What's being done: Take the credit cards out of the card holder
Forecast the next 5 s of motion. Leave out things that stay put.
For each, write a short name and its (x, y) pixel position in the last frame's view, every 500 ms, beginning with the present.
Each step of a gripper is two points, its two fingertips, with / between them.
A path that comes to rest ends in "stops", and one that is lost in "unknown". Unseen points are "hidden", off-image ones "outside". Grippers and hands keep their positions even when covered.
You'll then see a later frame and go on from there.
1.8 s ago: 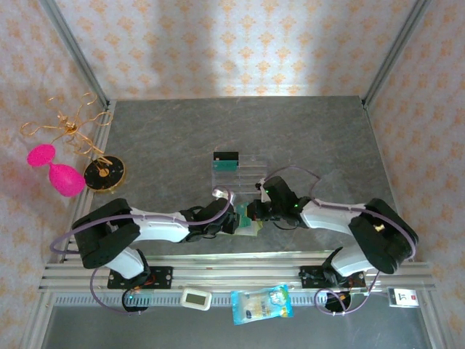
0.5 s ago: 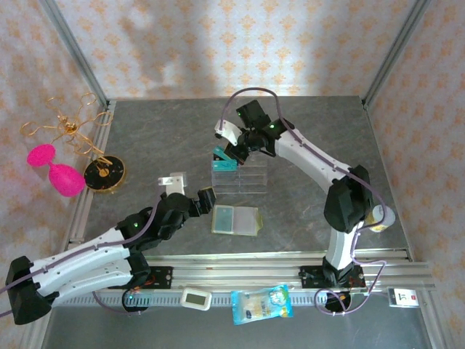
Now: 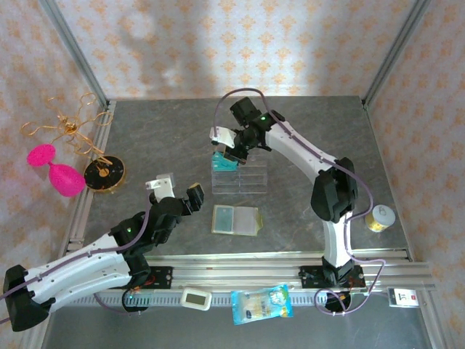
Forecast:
robot's left gripper: (169, 188)/(196, 185) (169, 188)/(196, 185) (171, 188)/(197, 185) (175, 190)/(200, 187) (177, 197)/(199, 194) (179, 201)/(200, 198) (195, 207)/(202, 207) (207, 216)/(210, 216) (225, 214)/(230, 215) (233, 215)/(238, 216) (213, 214)/(215, 215)
robot's right gripper: (225, 156)/(225, 156) (227, 157)/(227, 157) (226, 165)/(226, 159) (219, 156)/(225, 151) (218, 212)/(226, 208) (219, 221)/(224, 218) (220, 218)/(220, 218) (219, 217)/(220, 217) (231, 207)/(239, 205) (240, 205)/(245, 204) (228, 223)/(230, 222)

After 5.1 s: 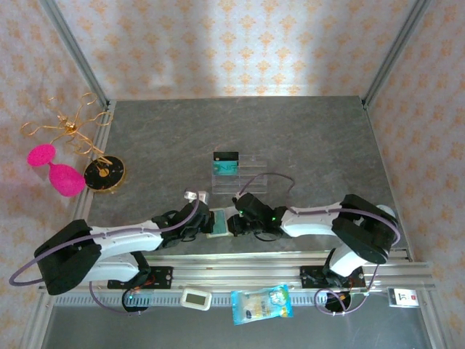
robot's right gripper: (229, 224)/(231, 224) (224, 217)/(229, 216) (219, 215)/(225, 215) (221, 216)/(226, 216) (224, 214)/(229, 214) (228, 215)/(232, 215) (226, 216)/(229, 216) stops

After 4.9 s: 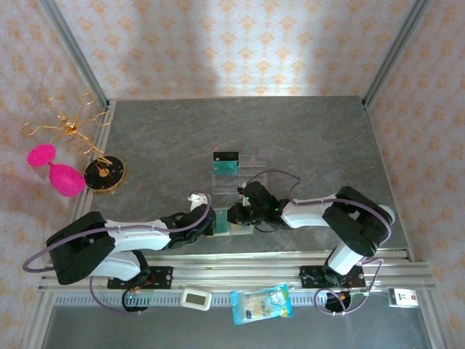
teal credit card: (220, 222) (223, 221) (225, 221) (227, 220) (231, 213) (240, 195) (229, 148) (218, 134) (218, 151) (222, 160) (226, 165)
robot's left gripper: (207, 218)/(213, 218) (207, 217)/(213, 218) (208, 217)/(214, 218) (208, 217)/(214, 218) (208, 217)/(214, 217) (209, 209)/(225, 211) (191, 202)/(216, 202) (173, 195)/(200, 192) (169, 191)/(196, 188) stops
robot's right gripper: (227, 217)/(229, 217) (229, 217)/(229, 217) (235, 216)/(235, 216) (231, 218)/(234, 218) (243, 212)/(243, 212) (245, 193)/(245, 193) (233, 141)/(233, 141) (219, 127)/(219, 127) (223, 149)/(223, 149) (224, 159)/(224, 159) (227, 159)/(227, 159)

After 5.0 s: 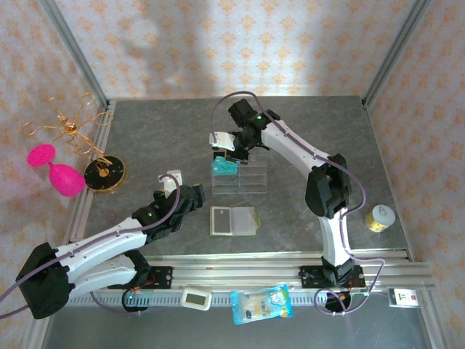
robot's left gripper: (169, 190)/(196, 186) (171, 188)/(197, 185) (170, 196)/(194, 190) (171, 203)/(194, 197) (174, 205)/(195, 199) (189, 210)/(199, 208) (197, 214)/(205, 213) (191, 211)/(202, 209) (198, 215)/(204, 215) (208, 217)/(213, 217) (216, 214)/(222, 214)
robot's right gripper: (227, 159)/(227, 159) (221, 163)/(221, 155) (212, 176)/(218, 170) (211, 223)/(219, 216) (216, 225)/(220, 222) (218, 220)/(218, 220) (213, 219)/(220, 216) (214, 226)/(217, 224) (219, 223)/(219, 223) (222, 218)/(222, 218) (229, 218)/(229, 218)

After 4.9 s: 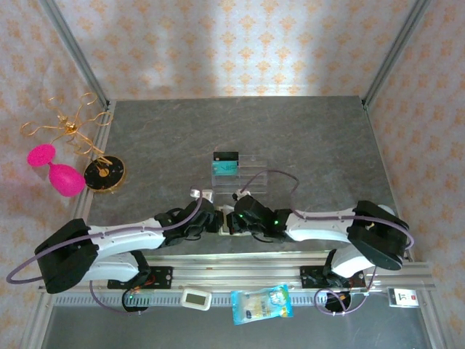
black credit card: (222, 221) hidden hidden hidden (227, 220) (227, 220) (226, 220) (226, 220) (227, 220) (234, 220) (234, 221)
robot's left gripper: (217, 216)/(222, 216) (217, 214)/(219, 214) (226, 217)/(230, 217) (241, 224)/(245, 225) (222, 217)/(225, 217) (217, 220)/(218, 220) (218, 220)/(218, 220) (218, 220)/(218, 220) (218, 220)/(218, 220) (216, 219)/(216, 219) (226, 221)/(226, 221)
robot's right gripper: (228, 218)/(228, 218) (229, 216)/(229, 216) (236, 207)/(244, 206) (250, 205)/(255, 205) (244, 210)/(245, 210) (238, 220)/(239, 220) (231, 215)/(233, 215) (234, 218)/(236, 219) (234, 218)/(234, 218) (241, 218)/(241, 218) (242, 219)/(242, 219)

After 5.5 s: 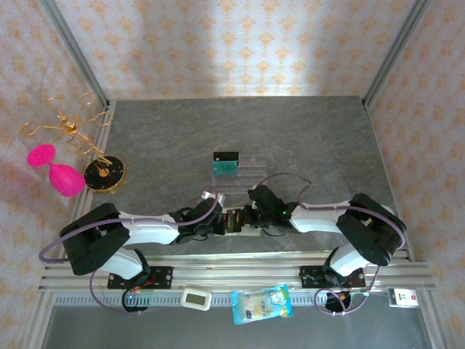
black credit card: (234, 220) (237, 193) (237, 169) (228, 158) (227, 148) (224, 143) (224, 152) (226, 153) (225, 158) stops
robot's left gripper: (227, 221)/(227, 221) (227, 220)/(227, 220) (195, 199)/(217, 198) (172, 194)/(196, 188) (166, 187)/(192, 182) (166, 182)/(193, 177) (166, 177)/(193, 172) (167, 177)/(193, 172) (168, 176)/(194, 171) (177, 182)/(202, 178) (174, 187)/(198, 182)
robot's right gripper: (239, 219)/(239, 219) (247, 200)/(247, 200) (243, 164)/(243, 164) (231, 157)/(231, 157) (231, 143)/(231, 143) (227, 138)/(227, 138) (225, 148)/(225, 148) (227, 147)/(227, 147) (227, 153)/(228, 146) (216, 134)/(222, 126) (256, 158)/(279, 159)

